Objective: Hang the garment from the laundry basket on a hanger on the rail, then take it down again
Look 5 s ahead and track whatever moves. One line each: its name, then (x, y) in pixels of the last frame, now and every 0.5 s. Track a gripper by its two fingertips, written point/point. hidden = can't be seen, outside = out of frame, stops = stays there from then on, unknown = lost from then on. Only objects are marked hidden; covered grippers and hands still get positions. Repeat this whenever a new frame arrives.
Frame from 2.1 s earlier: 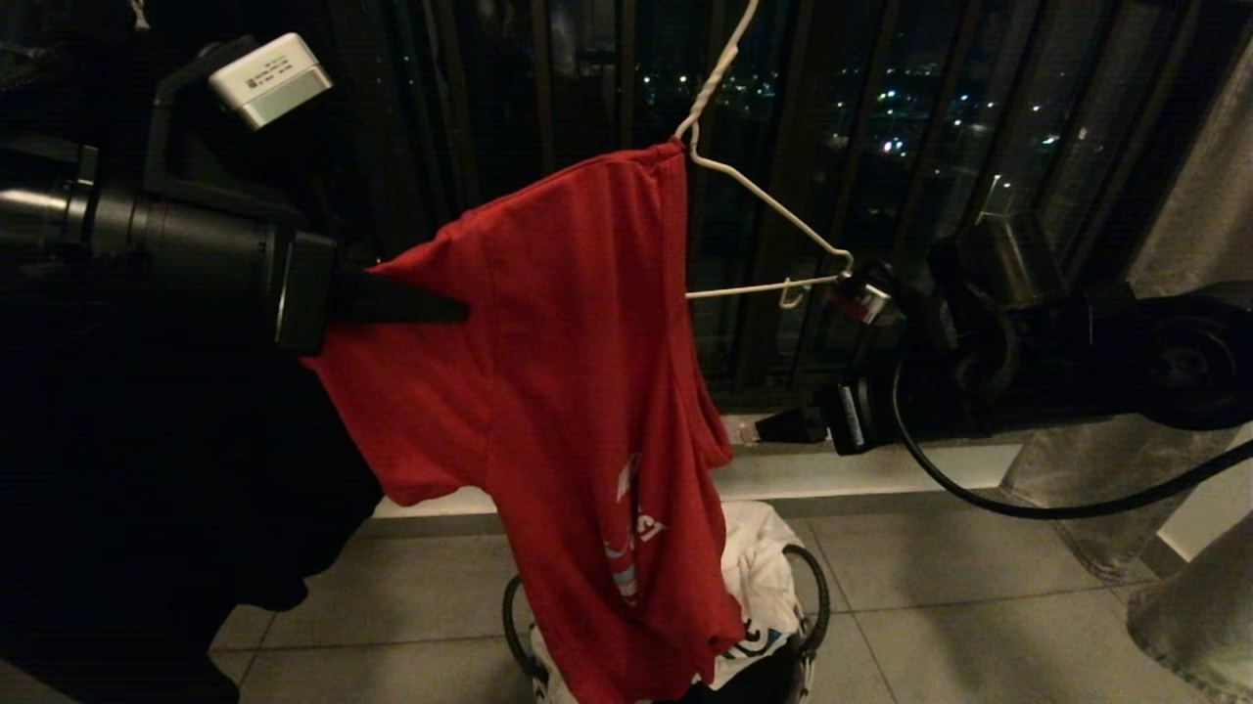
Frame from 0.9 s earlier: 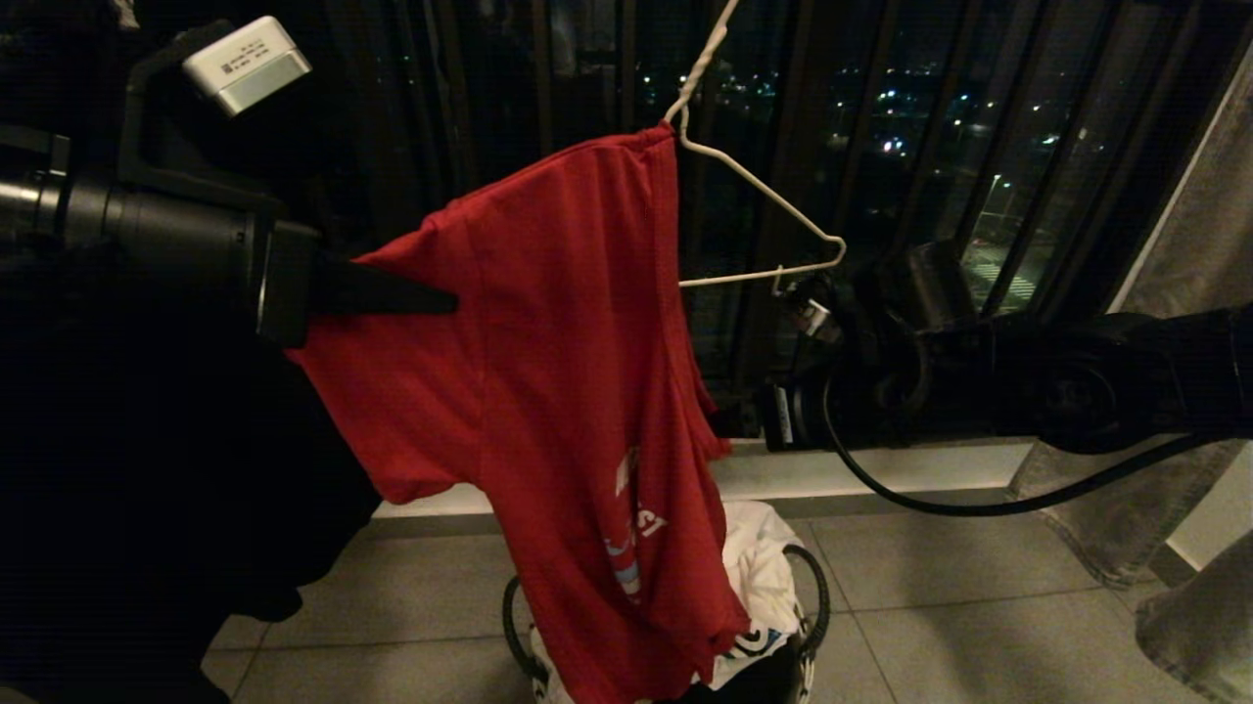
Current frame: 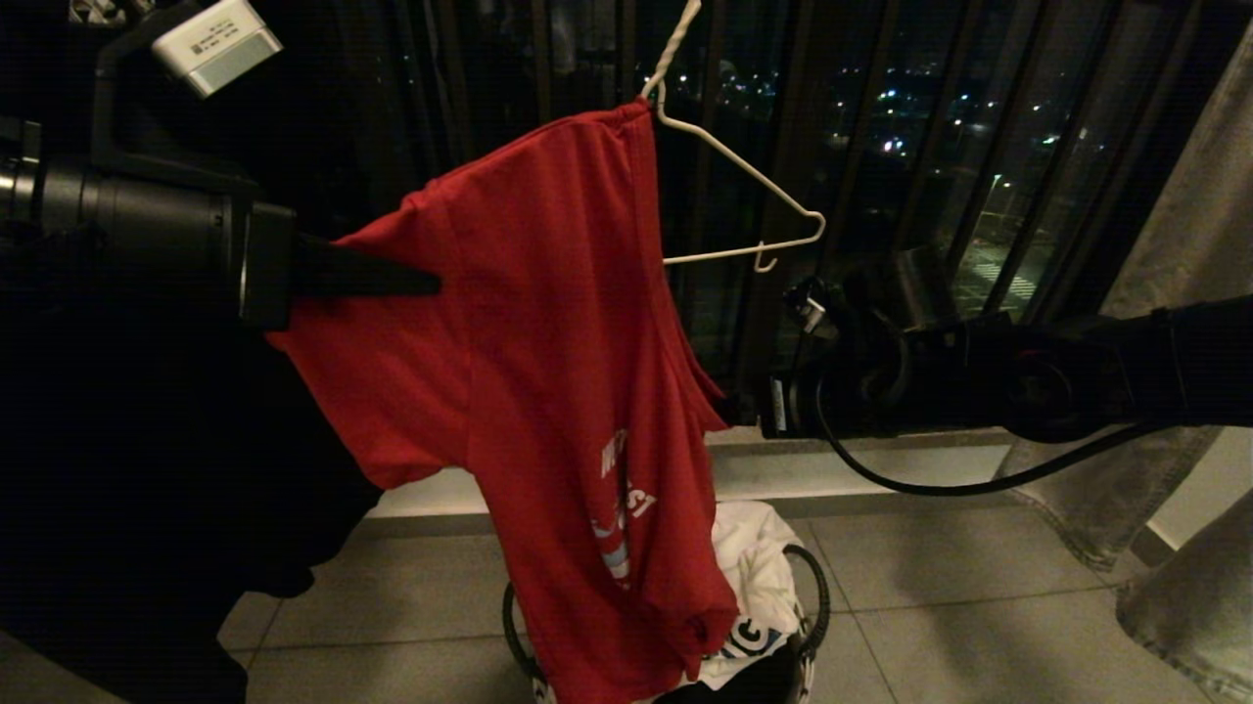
red printed T-shirt: (544, 389) (546, 390) (548, 395) (552, 397) (564, 405) (575, 413) (581, 418) (584, 421) (586, 423) stops
white wire hanger: (617, 168) (613, 169) (611, 180) (614, 185) (634, 201) (645, 211) (653, 218) (661, 223) (666, 226) (671, 229) (677, 231)
robot's left gripper: (443, 286)/(452, 289) (439, 283)/(448, 286) (436, 281)/(445, 283) (431, 275)/(440, 277) (449, 290)/(458, 293) (460, 300)/(469, 303) (470, 307)/(479, 310) (479, 311)/(488, 315) stops
robot's right gripper: (709, 427)/(776, 429) (731, 408)/(787, 413) (762, 407)/(763, 407) (774, 395)/(775, 395) (785, 384)/(787, 384) (802, 369)/(803, 370) (808, 369)/(809, 369) (789, 388)/(790, 388) (768, 407)/(769, 407) (792, 381)/(794, 381) (811, 368)/(813, 369)

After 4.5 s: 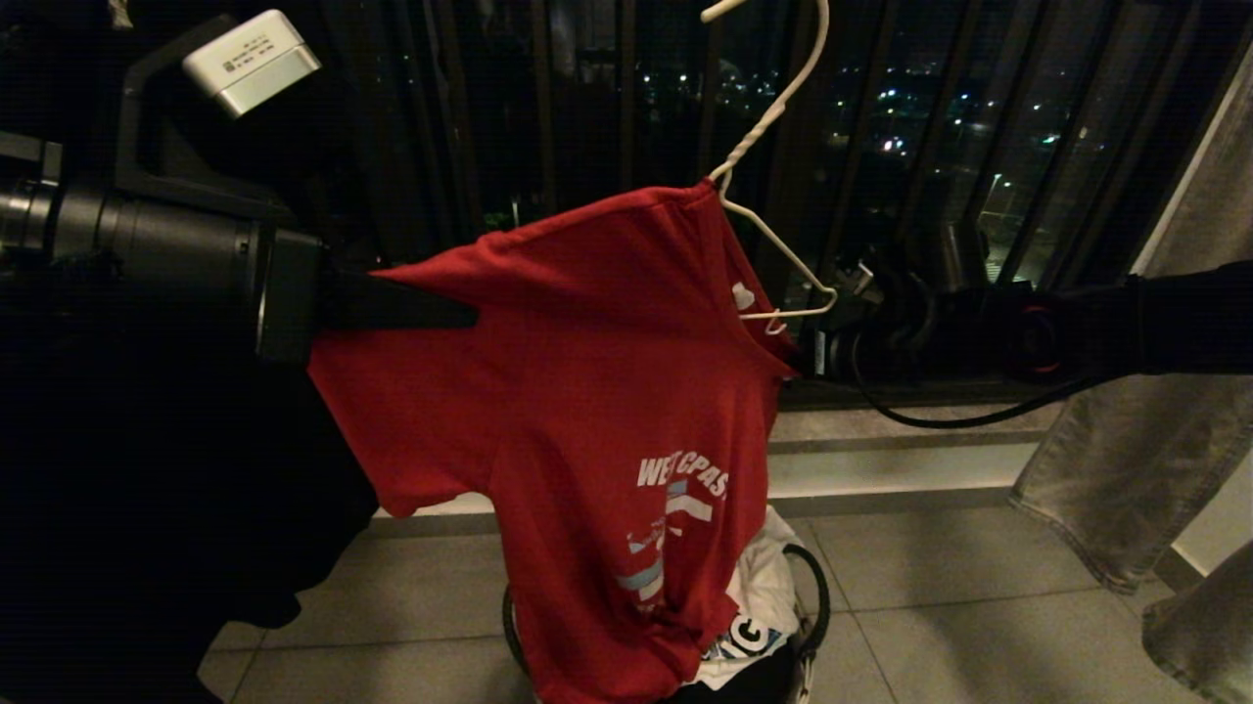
red printed T-shirt: (587, 424) (595, 426) (602, 428) (612, 435) (622, 442) (635, 449) (657, 456) (679, 462) (693, 463) (700, 460) (703, 456)
white wire hanger: (671, 229) (677, 232) (683, 234) (685, 245) (687, 257) (694, 269) (720, 287) (746, 305) stops
robot's left gripper: (483, 316)/(491, 320) (483, 315)/(492, 320) (490, 322)/(499, 327) (511, 337)/(520, 342) (508, 332)/(518, 336) (522, 346)/(531, 351) (546, 368)/(556, 373) (608, 394)/(618, 398) (631, 392)/(641, 396) (629, 396)/(638, 401) (617, 400)/(627, 405)
robot's right gripper: (794, 380)/(795, 380) (813, 368)/(814, 368) (833, 354)/(834, 354) (845, 339)/(846, 339) (850, 333)/(851, 333) (860, 320)/(861, 321) (865, 312)/(866, 312) (865, 309)/(866, 309) (875, 286)/(877, 287) (892, 257)/(893, 258) (893, 244)/(895, 244)

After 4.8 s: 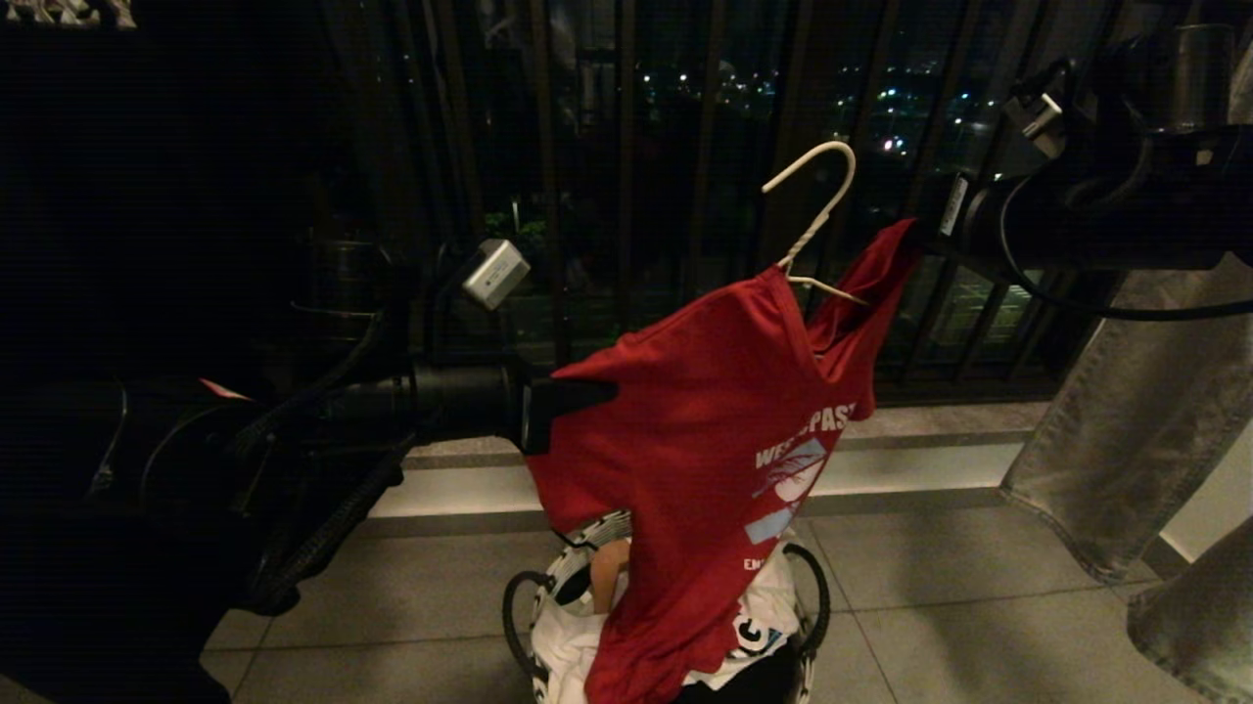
white wire hanger: (756, 317) (737, 305) (719, 293) (711, 290) (708, 292) (706, 311) (703, 331) (704, 332) (708, 331) (716, 328) (723, 324)
robot's left gripper: (623, 391)/(632, 396) (603, 385)/(613, 389) (598, 378)/(608, 382) (588, 374)/(598, 378) (582, 379)/(592, 382) (581, 398)/(592, 403) (581, 401)/(591, 405) (590, 391)/(600, 395) (605, 397)/(615, 401) (625, 393)/(635, 396) (644, 401)/(654, 405)
robot's right gripper: (894, 251)/(896, 251) (879, 232)/(880, 233) (846, 241)/(847, 242) (869, 218)/(871, 219) (877, 228)/(878, 228) (880, 226)/(881, 226) (842, 237)/(843, 237) (787, 265)/(789, 266) (768, 280)/(769, 280) (760, 285)/(762, 286) (743, 301)/(744, 301)

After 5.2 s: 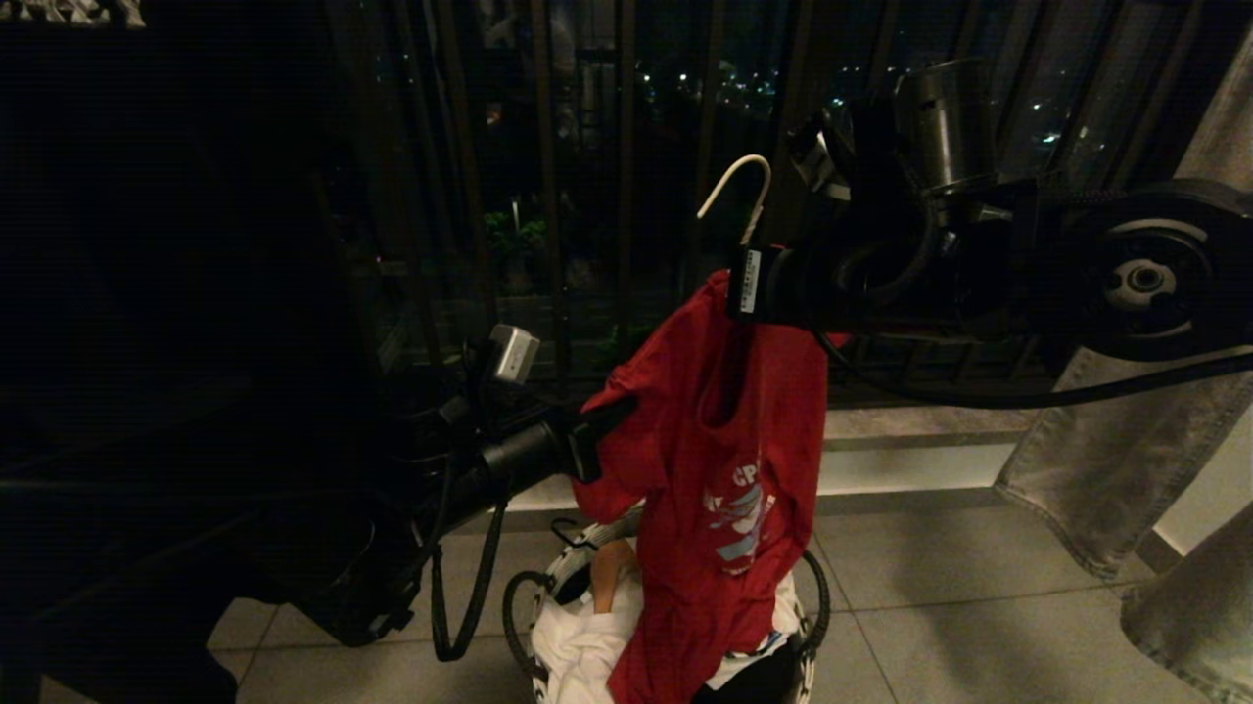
white wire hanger: (726, 323) (726, 321) (727, 322) (728, 324) (726, 321) (725, 317) (721, 296) (726, 299) (738, 323) (755, 349) (769, 366)
robot's left gripper: (645, 405)/(655, 409) (645, 403)/(655, 407) (645, 405)/(655, 408) (646, 408)/(655, 411) (646, 408)/(655, 411) (644, 401)/(654, 404) (640, 384)/(649, 387) (638, 393)/(648, 396) (639, 414)/(648, 417) (643, 438)/(652, 442) (644, 459)/(653, 462)
robot's right gripper: (740, 304)/(742, 304) (733, 310)/(735, 310) (746, 296)/(748, 297) (749, 296)/(751, 297) (728, 307)/(751, 308) (711, 301)/(784, 302) (801, 282)/(840, 279) (896, 279)/(898, 278) (939, 339)/(941, 338) (960, 390)/(961, 389) (955, 442)/(969, 411)

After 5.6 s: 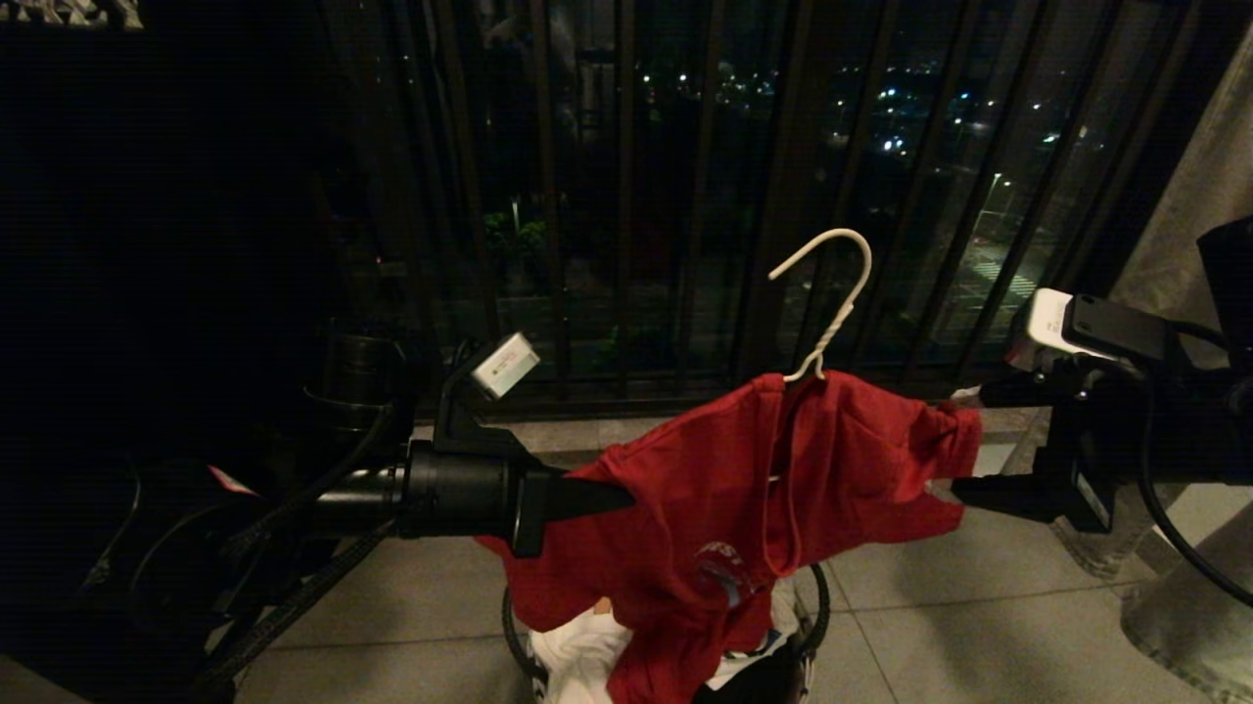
red printed T-shirt: (726, 524) (727, 527) (736, 534) (740, 530) (743, 530) (750, 537) (777, 548) (779, 550) (776, 556) (781, 554) (784, 549)
white wire hanger: (789, 411) (792, 412) (816, 428) (825, 419) (833, 417) (843, 425) (853, 435) (849, 439) (842, 449) (845, 446) (851, 438)
robot's left gripper: (643, 500)/(652, 505) (641, 499)/(650, 505) (651, 517)/(660, 524) (652, 510)/(661, 517) (652, 504)/(661, 512) (654, 490)/(663, 497) (654, 448)/(663, 452) (651, 451)/(659, 456) (636, 447)/(671, 470) (615, 418)/(662, 448) (584, 384)/(634, 411)
robot's right gripper: (946, 494)/(970, 411) (955, 527)/(972, 421) (944, 528)/(961, 417) (938, 538)/(950, 422) (924, 552)/(929, 431) (916, 539)/(918, 458) (908, 513)/(908, 506) (908, 517)/(908, 510) (910, 519)/(910, 511) (915, 509)/(915, 501) (923, 499)/(924, 492)

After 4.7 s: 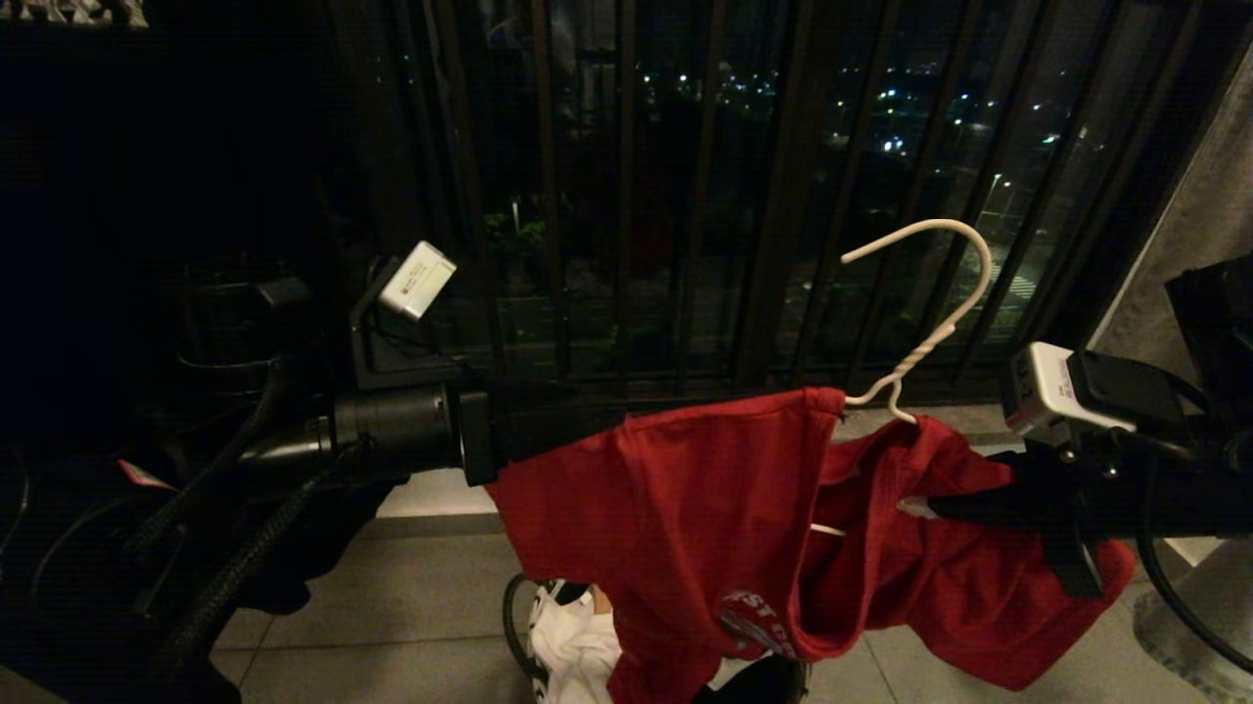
red printed T-shirt: (785, 551) (783, 547) (783, 544) (781, 543) (779, 542) (780, 541) (785, 535) (787, 532) stops
white wire hanger: (848, 442) (854, 434) (856, 430) (851, 427) (848, 424) (849, 423) (856, 416) (858, 412) (861, 409) stops
robot's left gripper: (594, 395)/(642, 422) (570, 367)/(617, 389) (543, 271)/(547, 272) (489, 317)/(491, 317) (489, 308)/(490, 309) (503, 314)/(504, 315) (515, 325)/(516, 326) stops
robot's right gripper: (918, 507)/(918, 500) (923, 498)/(923, 491) (924, 496)/(924, 490) (930, 495)/(930, 488) (916, 489)/(916, 482) (919, 486)/(919, 479) (922, 480)/(923, 474) (925, 474)/(926, 467) stops

